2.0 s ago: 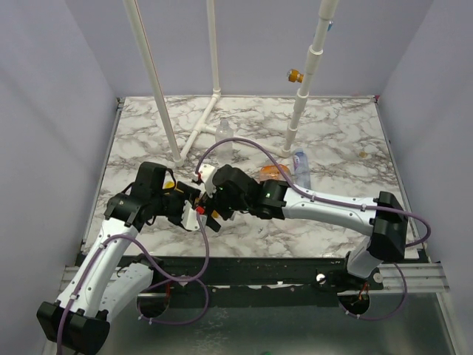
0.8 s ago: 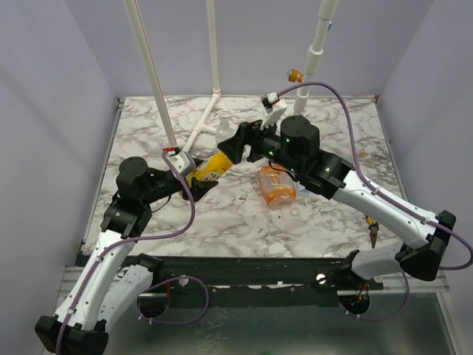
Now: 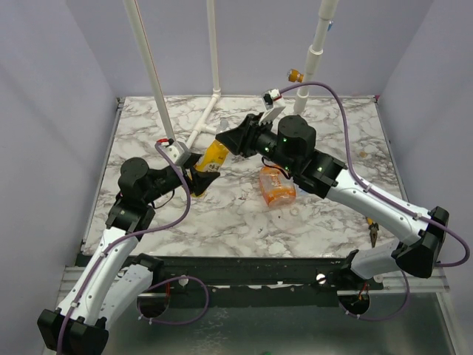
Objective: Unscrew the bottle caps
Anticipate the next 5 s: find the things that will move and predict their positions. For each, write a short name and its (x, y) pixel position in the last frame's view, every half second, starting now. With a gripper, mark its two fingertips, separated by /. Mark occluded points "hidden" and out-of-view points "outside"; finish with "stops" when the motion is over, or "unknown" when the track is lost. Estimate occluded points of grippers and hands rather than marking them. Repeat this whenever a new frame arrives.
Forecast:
yellow juice bottle: (211, 163) (210, 166) (206, 172) (206, 172) (205, 166) (204, 165) (204, 165) (208, 172) (210, 180) (205, 162) (201, 155)
robot's left gripper: (207, 157)/(219, 171) (208, 158)/(224, 178) (214, 166)/(224, 180) (214, 165)/(224, 181) (212, 160)/(223, 175) (211, 160)/(222, 174) (211, 159)/(222, 173) (218, 166)/(226, 181) (226, 177)/(227, 197) (217, 155)/(226, 172) (207, 147)/(220, 161)
robot's right gripper: (219, 135)/(225, 134) (214, 139)/(220, 136) (207, 145)/(212, 140) (204, 143)/(218, 132) (199, 125)/(213, 118) (200, 127)/(210, 121) (202, 127)/(209, 123) (199, 138)/(204, 132) (202, 155)/(202, 145) (201, 143)/(219, 120) (190, 118)/(211, 106)

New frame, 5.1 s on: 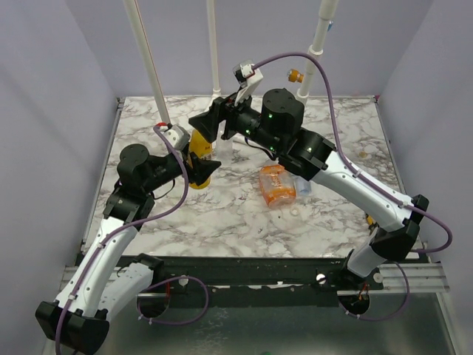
yellow juice bottle: (200, 155) (202, 159) (209, 172) (210, 182) (208, 168) (198, 157) (200, 159) (207, 166) (225, 165) (247, 148) (250, 147)
robot's left gripper: (207, 148)/(220, 161) (208, 151)/(220, 164) (224, 168)/(229, 184) (228, 181)/(227, 200) (219, 163)/(226, 181) (204, 150)/(217, 165) (203, 150)/(217, 164) (206, 154)/(221, 172) (200, 154)/(219, 174) (196, 157)/(217, 176) (195, 157)/(216, 176)
robot's right gripper: (191, 118)/(209, 107) (197, 119)/(204, 115) (202, 141)/(206, 133) (205, 160)/(204, 143) (197, 131)/(213, 107) (190, 127)/(207, 114) (196, 128)/(204, 122) (205, 133)/(211, 129) (222, 139)/(229, 135) (245, 123)/(251, 120) (245, 123)/(251, 121)

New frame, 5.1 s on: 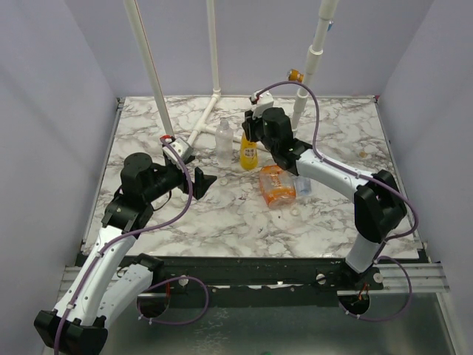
wide bottle with orange label: (276, 184) (276, 184) (276, 184) (276, 184) (276, 185) (268, 193) (261, 197) stops
robot's left gripper: (196, 157)/(216, 176) (196, 158)/(216, 177) (196, 159)/(216, 177) (196, 158)/(217, 176) (199, 161)/(218, 178) (201, 164)/(220, 180) (203, 173)/(222, 187) (206, 184)/(224, 196) (214, 199)/(231, 200) (230, 203)/(246, 202) (238, 202)/(254, 201)
robot's right gripper: (245, 123)/(251, 121) (242, 122)/(254, 118) (237, 120)/(259, 114) (255, 146)/(280, 143) (266, 177)/(290, 177) (255, 189)/(276, 190) (257, 187)/(277, 189) (253, 181)/(269, 184) (253, 183)/(268, 187) (253, 183)/(267, 189) (251, 179)/(264, 184)

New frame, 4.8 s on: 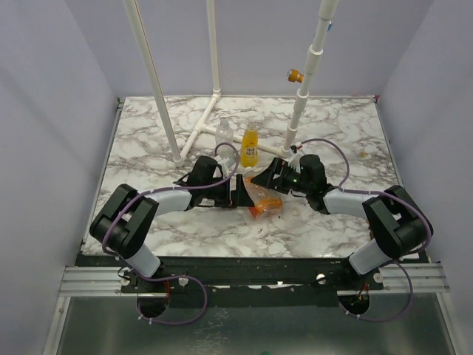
wide bottle with orange label: (261, 194) (257, 194) (254, 194) (249, 194) (246, 197) (241, 190) (240, 185) (236, 188) (231, 191) (230, 186) (230, 173)
robot's left gripper: (237, 204)/(253, 203) (240, 200)/(256, 198) (240, 194)/(257, 190) (240, 190)/(247, 189) (238, 189)/(242, 193) (233, 178)/(237, 186) (232, 172)/(238, 180) (233, 172)/(246, 188) (236, 177)/(244, 188) (234, 173)/(240, 189) (232, 153)/(240, 171)
robot's right gripper: (251, 181)/(265, 185) (251, 179)/(263, 184) (249, 179)/(260, 185) (247, 184)/(259, 190) (259, 157)/(275, 156) (257, 158)/(272, 159) (246, 154)/(252, 155) (239, 154)/(243, 153) (226, 159)/(231, 156) (221, 156)/(237, 147) (221, 143)/(235, 135)

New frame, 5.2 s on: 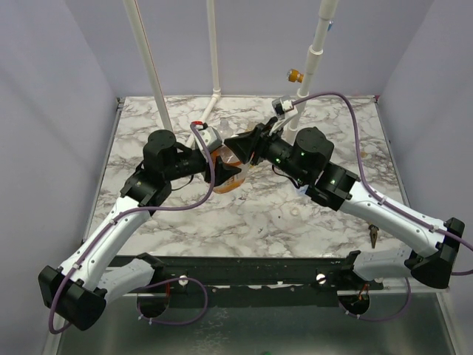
wide bottle with orange label: (230, 166) (230, 171) (230, 171) (228, 169) (226, 166) (224, 164) (223, 163) (227, 171) (232, 183) (232, 181) (226, 168)
robot's left gripper: (232, 151)/(241, 168) (234, 154)/(242, 171) (244, 170)/(244, 189) (244, 172)/(244, 190) (228, 152)/(239, 166) (224, 148)/(236, 161) (224, 148)/(236, 161) (229, 153)/(239, 166) (242, 172)/(244, 188) (242, 172)/(244, 188) (229, 150)/(240, 165)
robot's right gripper: (226, 140)/(233, 136) (228, 140)/(235, 136) (226, 156)/(229, 147) (227, 160)/(241, 132) (221, 121)/(243, 108) (220, 126)/(239, 116) (220, 129)/(230, 124) (225, 131)/(230, 128) (240, 153)/(241, 147) (239, 147)/(247, 126) (233, 119)/(250, 108)

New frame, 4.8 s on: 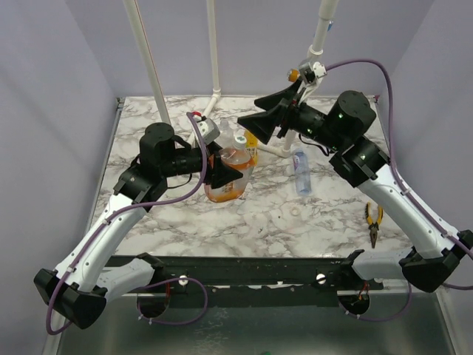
wide bottle with orange label: (229, 172) (222, 163) (220, 162) (223, 167) (231, 180) (233, 189) (232, 179) (227, 171) (223, 166) (221, 167) (231, 175)
robot's left gripper: (235, 157)/(243, 173) (227, 148)/(238, 161) (225, 147)/(237, 160) (223, 150)/(236, 162) (236, 167)/(242, 181) (241, 179)/(242, 195) (236, 163)/(242, 179) (228, 153)/(238, 166) (225, 153)/(236, 166) (225, 152)/(236, 165) (233, 159)/(242, 172)
robot's right gripper: (239, 118)/(254, 101) (231, 123)/(247, 114) (226, 129)/(238, 122) (227, 132)/(231, 129) (231, 149)/(233, 143) (238, 170)/(237, 150) (229, 133)/(239, 115) (223, 132)/(234, 122) (222, 133)/(227, 129) (223, 134)/(227, 131) (223, 140)/(225, 135)

